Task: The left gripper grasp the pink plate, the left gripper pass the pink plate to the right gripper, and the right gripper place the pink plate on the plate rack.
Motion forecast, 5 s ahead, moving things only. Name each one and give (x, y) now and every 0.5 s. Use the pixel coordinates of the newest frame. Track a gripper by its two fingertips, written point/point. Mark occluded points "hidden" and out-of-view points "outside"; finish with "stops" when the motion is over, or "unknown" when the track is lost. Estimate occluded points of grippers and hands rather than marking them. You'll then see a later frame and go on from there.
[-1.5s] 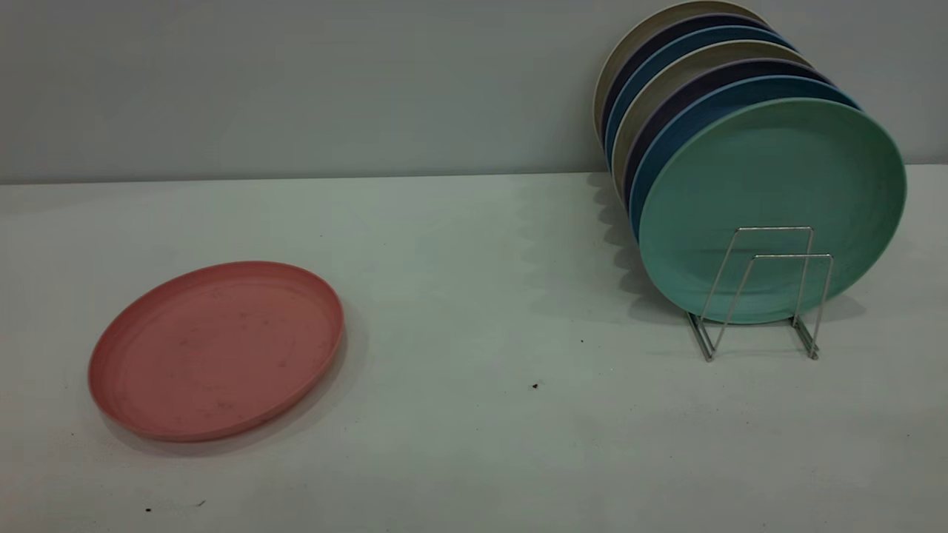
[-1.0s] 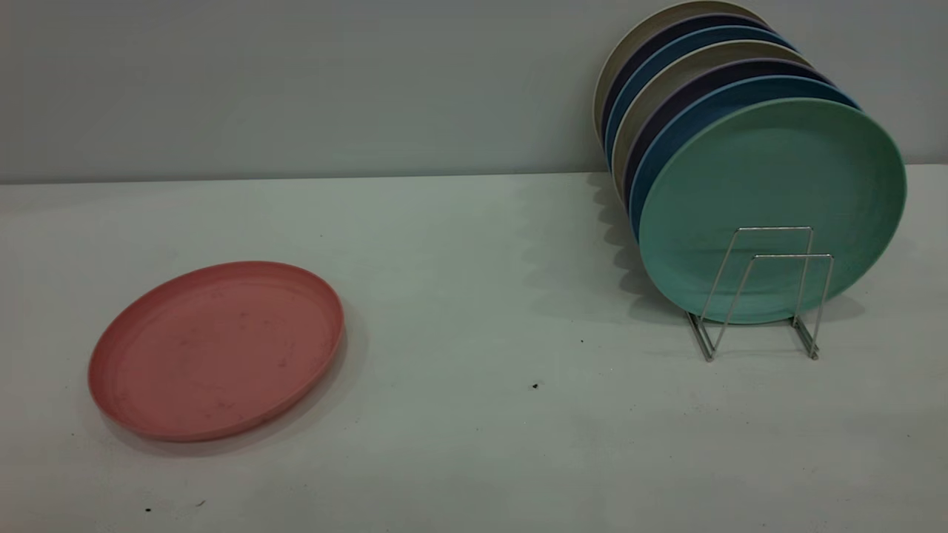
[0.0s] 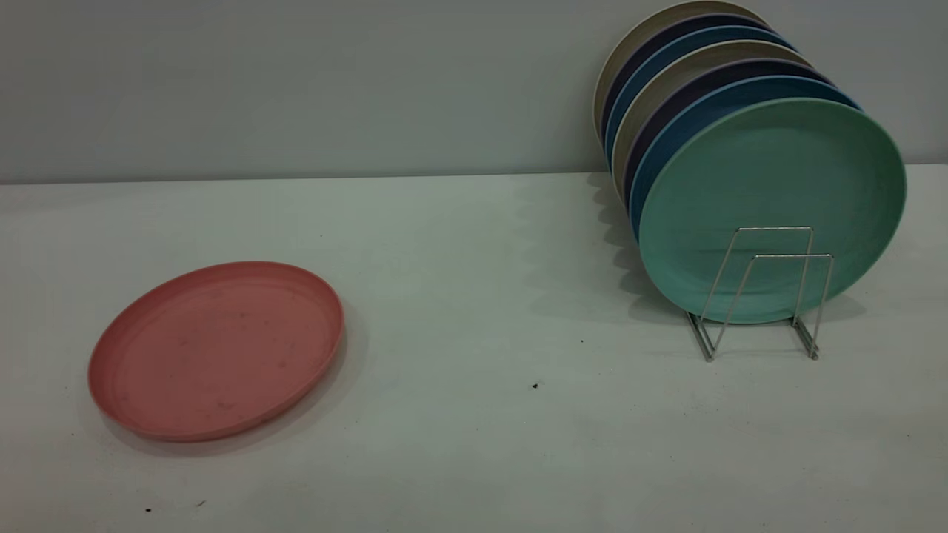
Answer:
pink plate: (216, 351) (216, 351) (216, 351) (216, 351) (216, 351) (216, 351) (216, 351) (220, 341) (240, 293) (322, 265) (426, 256)
robot's left gripper: outside outside outside (51, 249)/(99, 216) (20, 364)/(65, 322) (45, 422)/(87, 379) (81, 427)/(118, 386) (102, 413)/(120, 393) (125, 378)/(126, 376) (207, 319)/(208, 318) (323, 281)/(324, 280)
robot's right gripper: outside outside outside outside outside outside outside outside outside (913, 119)/outside (781, 162)/(829, 170)

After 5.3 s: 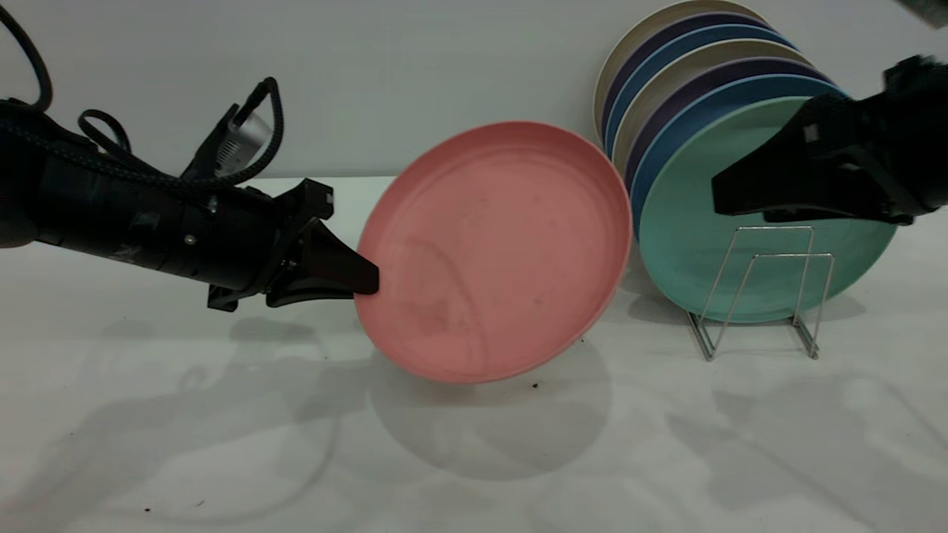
pink plate: (493, 252) (547, 250) (600, 249) (635, 252) (699, 254) (804, 219) (840, 127) (820, 98) (823, 102) (810, 120) (804, 154)
robot's left gripper: (370, 284)/(371, 283) (385, 285)/(386, 285) (458, 275)/(459, 274) (476, 275)/(477, 275) (363, 267)/(391, 241) (262, 302)/(297, 271) (262, 303)/(297, 272) (261, 305)/(297, 275) stops
robot's right gripper: (720, 195)/(762, 205) (673, 205)/(708, 219) (663, 216)/(695, 231) (694, 233)/(702, 236) (754, 222)/(761, 221) (868, 148)/(869, 137) (885, 57)/(886, 46) (875, 19)/(875, 8) (863, 29)/(863, 17) (851, 48)/(851, 37) (839, 89)/(839, 79)

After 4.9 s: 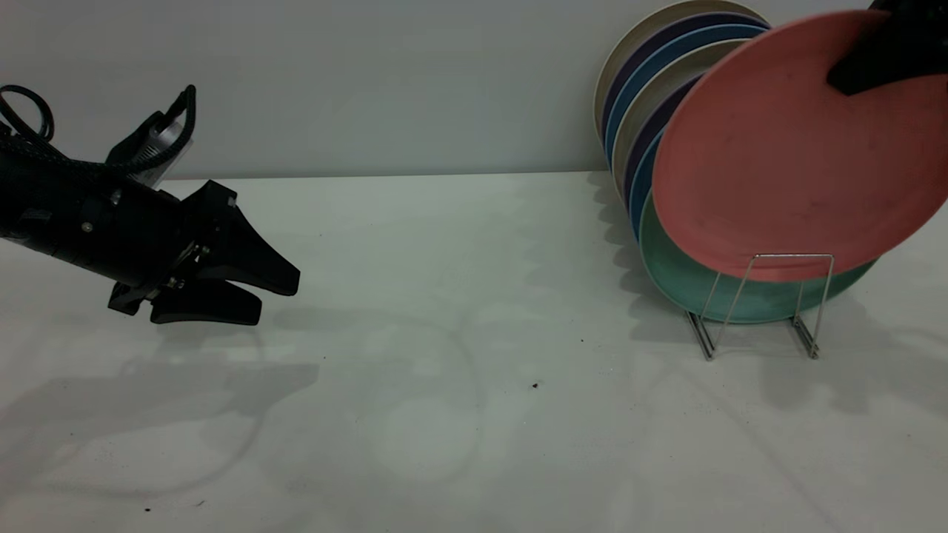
pink plate: (804, 145) (804, 198) (826, 230) (817, 230) (797, 233) (789, 235) stops
robot's left gripper: (258, 310)/(294, 282) (257, 311)/(293, 282) (257, 311)/(293, 282) (257, 311)/(293, 282) (221, 338)/(264, 314) outside/(57, 314) outside outside outside outside outside
robot's right gripper: (840, 84)/(840, 74) (837, 93)/(837, 82) (834, 104)/(834, 79) (827, 110)/(827, 87) (813, 84)/(828, 81) (923, 186)/outside outside outside outside outside outside

